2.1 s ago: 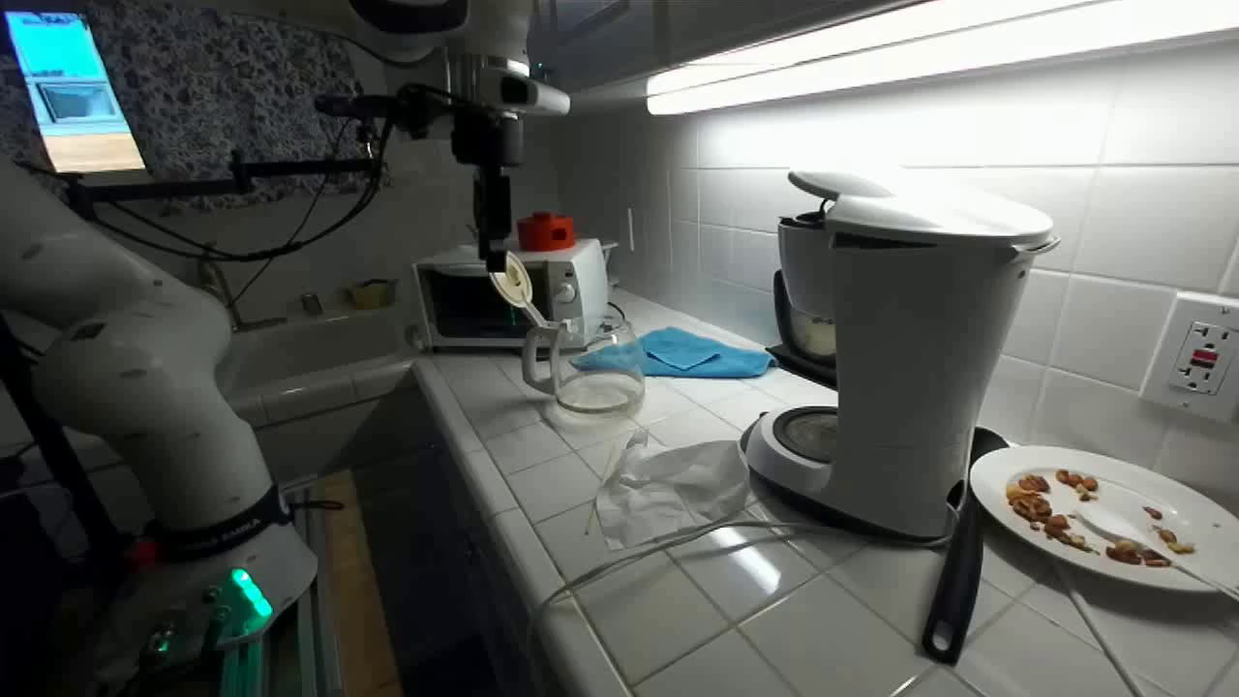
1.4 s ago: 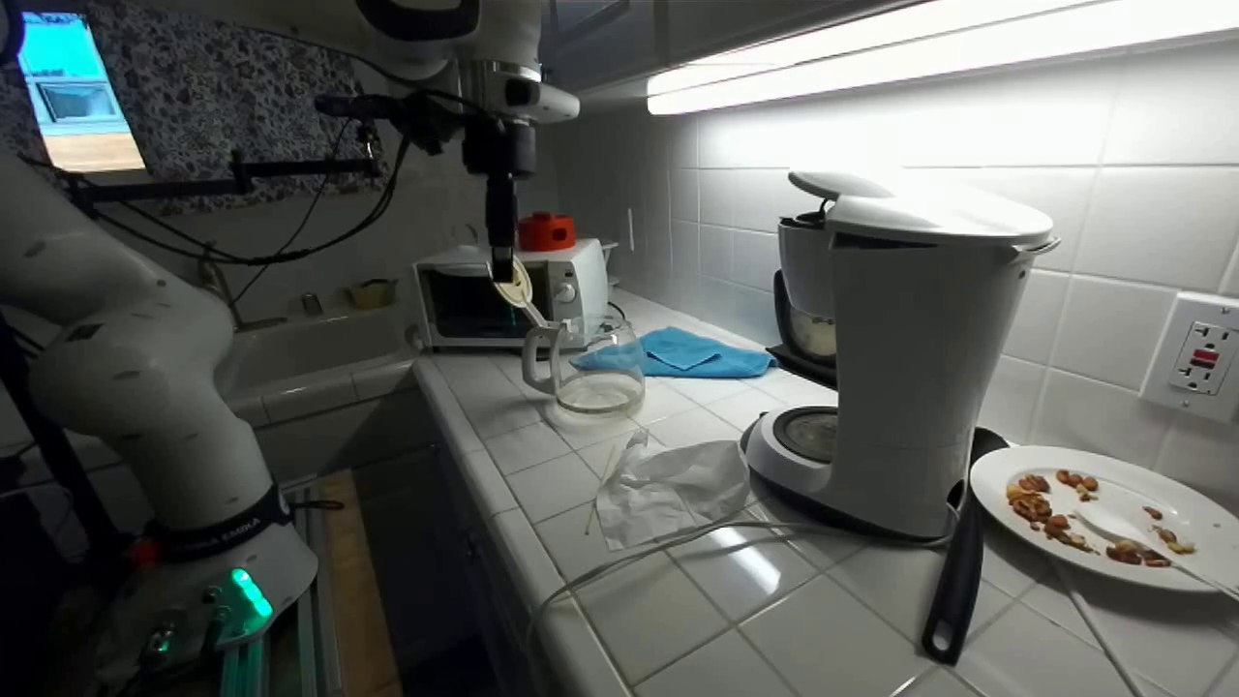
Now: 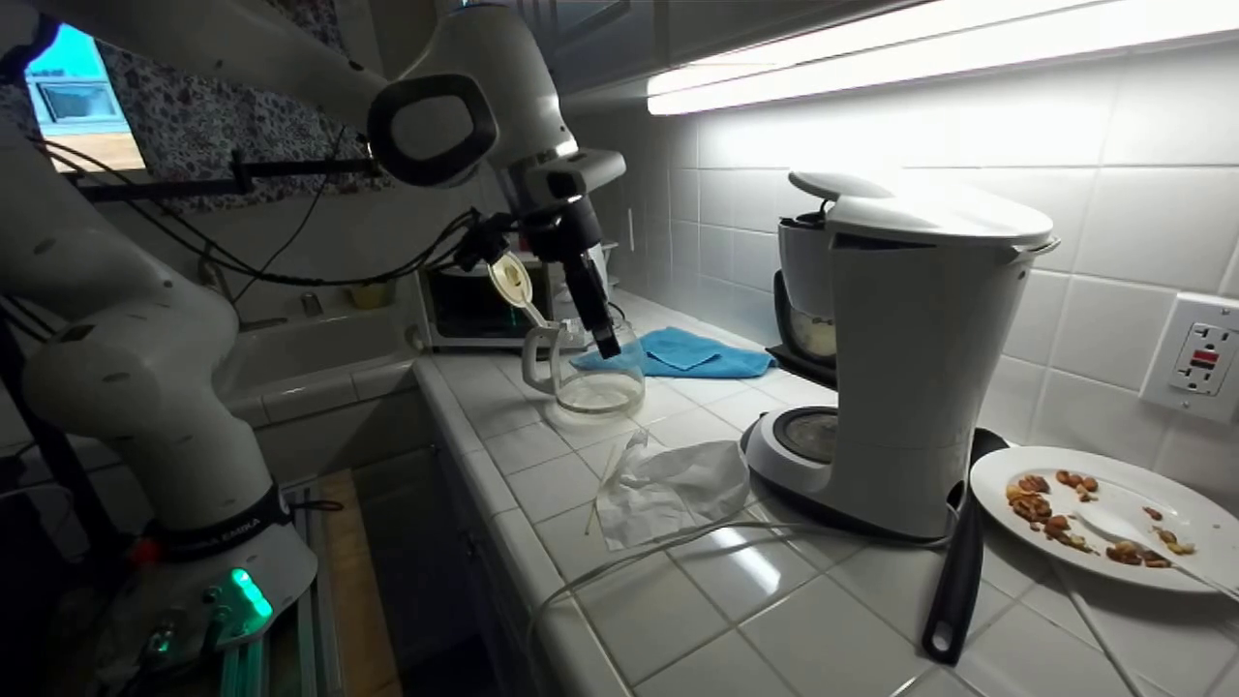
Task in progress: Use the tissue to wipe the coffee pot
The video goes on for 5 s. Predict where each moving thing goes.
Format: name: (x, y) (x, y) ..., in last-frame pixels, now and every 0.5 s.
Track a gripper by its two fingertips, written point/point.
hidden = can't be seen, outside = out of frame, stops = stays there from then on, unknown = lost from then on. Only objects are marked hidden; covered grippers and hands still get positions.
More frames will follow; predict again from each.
white tissue: (668, 488) (668, 488) (668, 488) (668, 490) (669, 493) (673, 499) (678, 505) (683, 512) (681, 514) (680, 517) (684, 504)
gripper: (612, 353)/(607, 328) (611, 400)/(610, 367) (647, 418)/(640, 383) (651, 450)/(645, 413) (648, 481)/(643, 445) (645, 485)/(643, 468) (649, 476)/(649, 474) (674, 485)/(670, 465) (670, 497)/(664, 467) (665, 506)/(664, 489) (669, 477)/(669, 477)

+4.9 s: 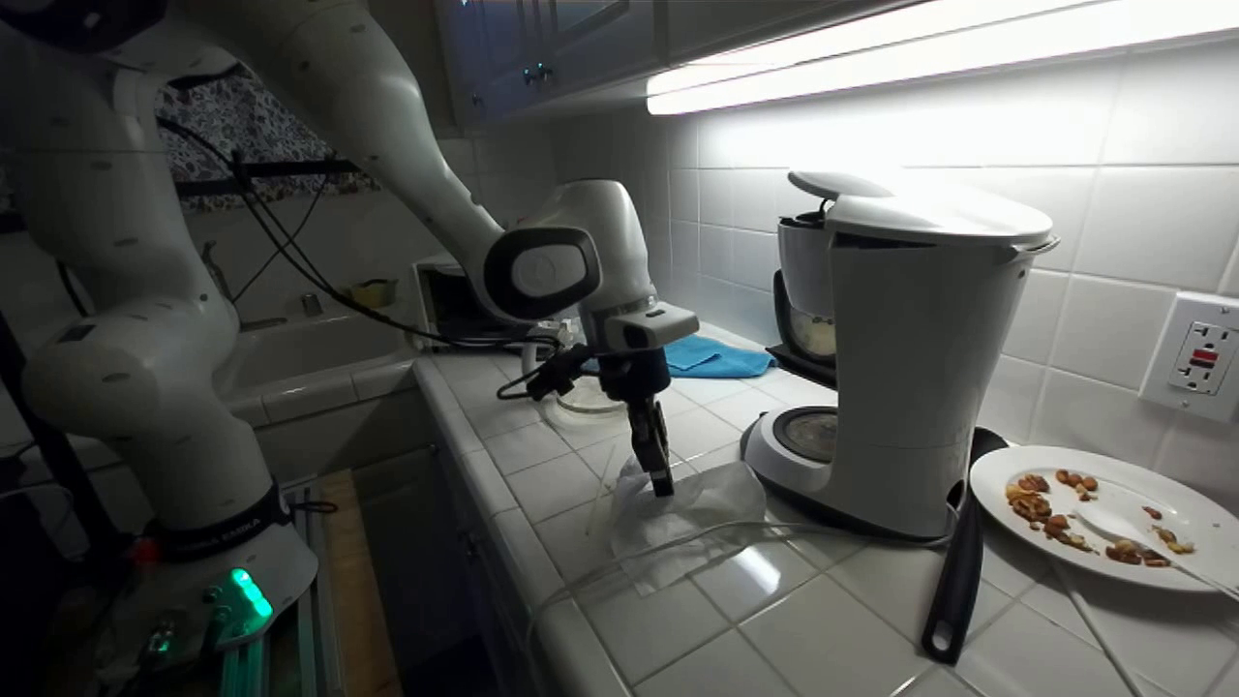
white tissue: (681, 521) (691, 458) (681, 435) (653, 460) (646, 467) (645, 467) (645, 467) (649, 459) (654, 451) (666, 428) (674, 370)
gripper: (665, 496)/(665, 491) (670, 406)/(670, 405) (659, 375)/(659, 375) (626, 416)/(626, 408) (646, 435)/(641, 406) (628, 456)/(620, 417) (624, 470)/(613, 435) (621, 474)/(612, 446) (627, 462)/(624, 453) (638, 438)/(637, 437) (644, 379)/(644, 379)

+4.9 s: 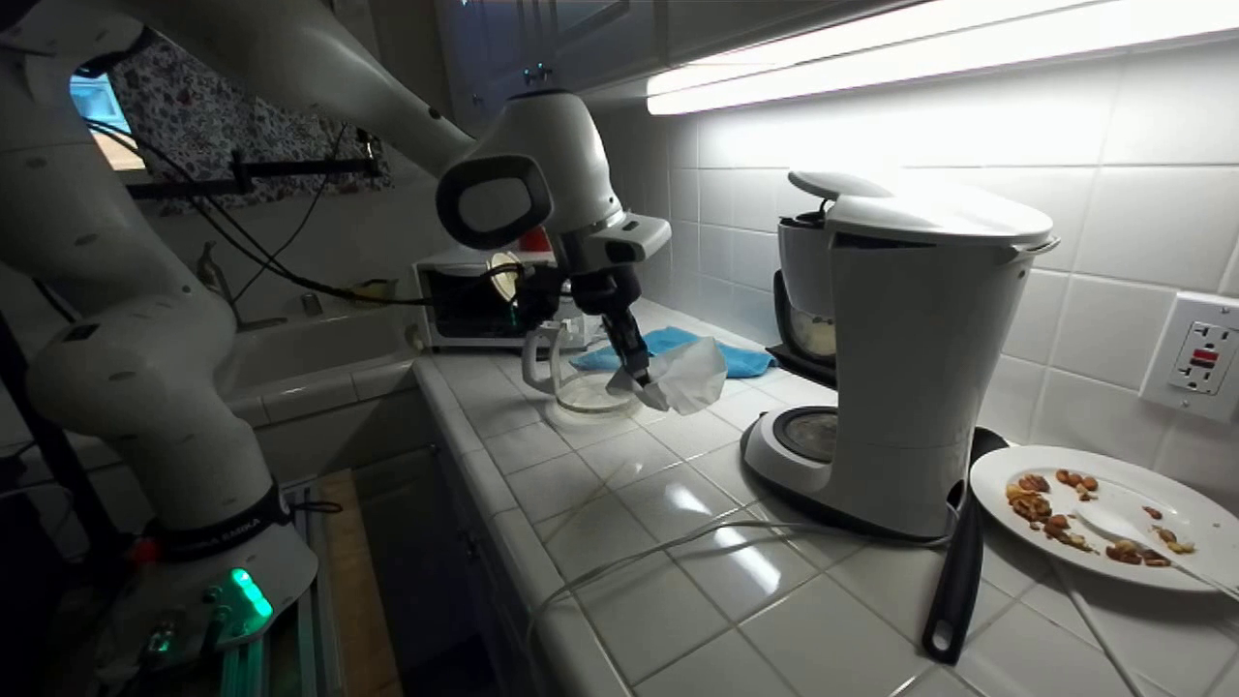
white tissue: (676, 376) (660, 336) (645, 296) (632, 303) (619, 311) (618, 312) (614, 319) (614, 319) (622, 322) stops
gripper: (643, 389)/(643, 389) (640, 327)/(639, 326) (618, 311)/(617, 311) (599, 316)/(599, 316) (593, 322)/(593, 322) (593, 324)/(592, 323) (589, 332)/(588, 331) (588, 334)/(588, 333) (594, 334)/(594, 334) (604, 333)/(603, 332) (607, 330)/(606, 330)

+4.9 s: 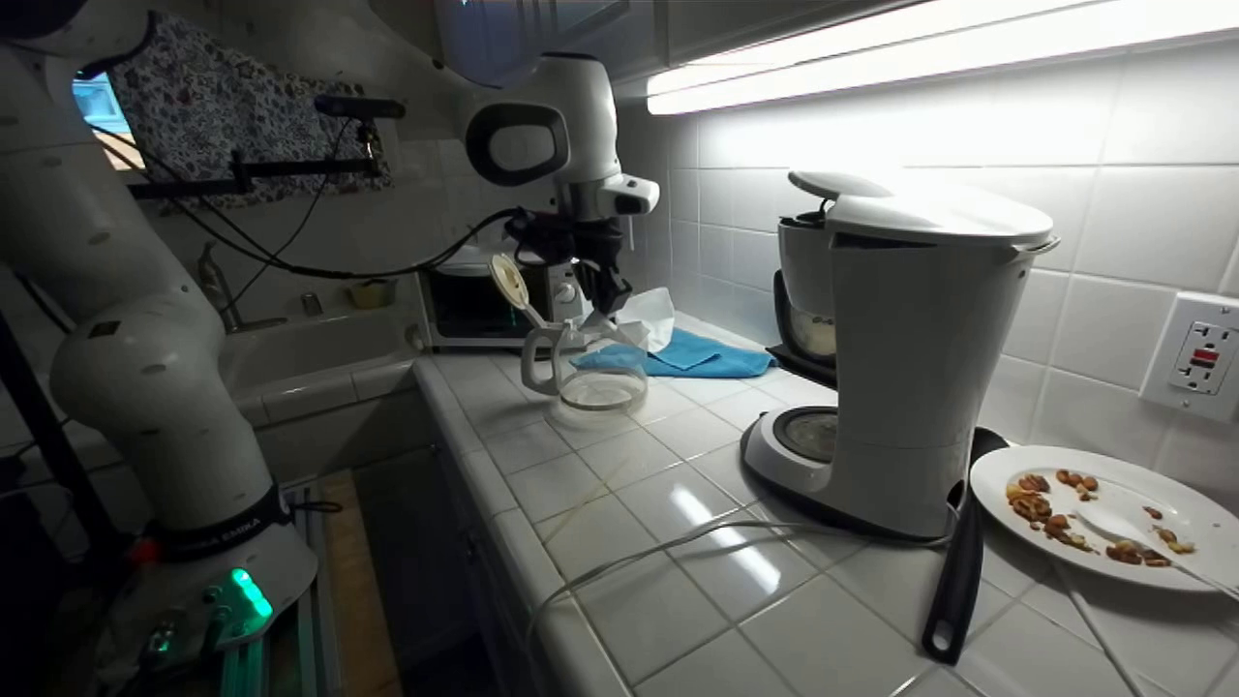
white tissue: (633, 323) (620, 322) (619, 320) (624, 318) (626, 319) (619, 316) (606, 311) (599, 309) (590, 304) (583, 309) (588, 317)
gripper: (608, 331)/(608, 331) (596, 328)/(596, 327) (595, 325)/(594, 324) (604, 325)/(603, 324) (610, 330)/(609, 329) (605, 319)/(604, 319) (595, 317)/(595, 316) (592, 314)/(591, 313) (580, 306)/(579, 306) (570, 315)/(569, 314) (578, 321)/(578, 320)

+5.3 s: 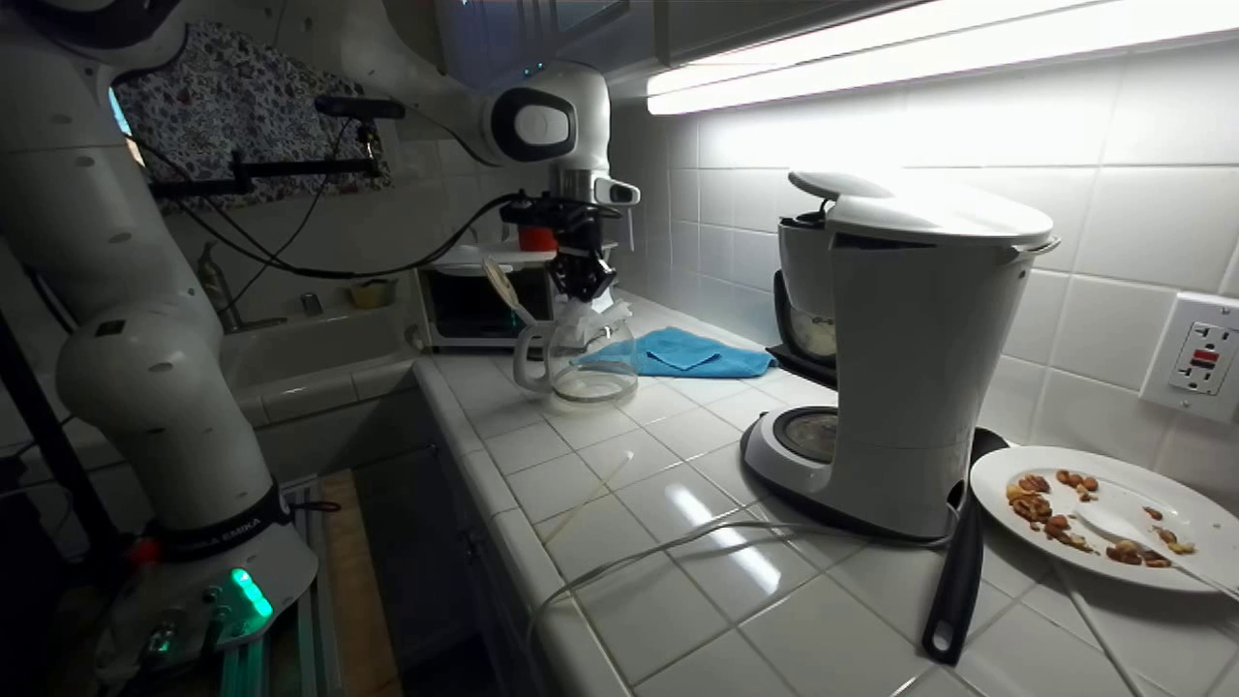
white tissue: (591, 319) (601, 321) (616, 320) (621, 318) (623, 318) (623, 318) (623, 316) (620, 314) (616, 314) (621, 315) (628, 316)
gripper: (582, 322)/(581, 322) (596, 331)/(596, 331) (610, 331)/(609, 331) (614, 333)/(614, 332) (621, 328)/(621, 328) (623, 325)/(622, 325) (619, 320)/(619, 319) (609, 317)/(608, 317) (601, 318)/(600, 318) (613, 319)/(612, 319) (621, 321)/(620, 321)

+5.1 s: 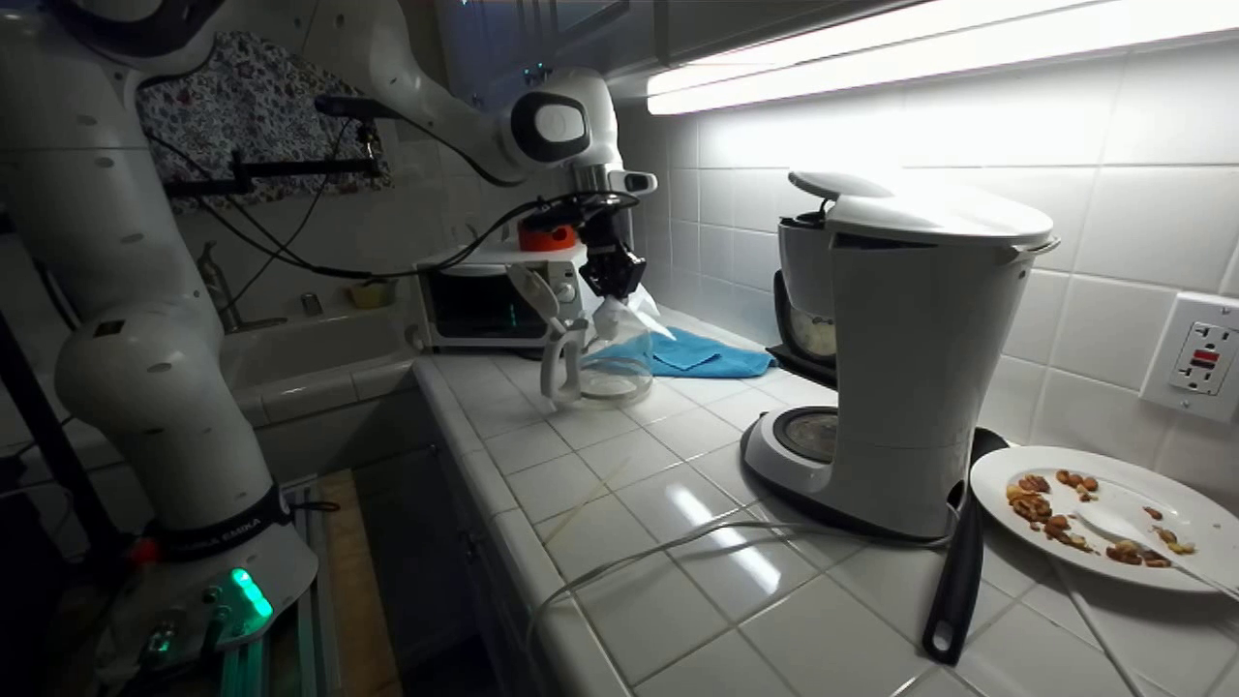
white tissue: (629, 316) (631, 314) (631, 312) (628, 307) (623, 304) (613, 298) (604, 291) (583, 282) (557, 278) (545, 283) (544, 283)
gripper: (622, 321)/(621, 321) (628, 320)/(627, 320) (626, 324)/(625, 324) (619, 326)/(618, 326) (611, 317)/(611, 317) (595, 319)/(594, 319) (593, 314)/(593, 314) (568, 285)/(567, 285) (539, 284)/(539, 284) (529, 285)/(528, 285) (534, 286)/(527, 285)

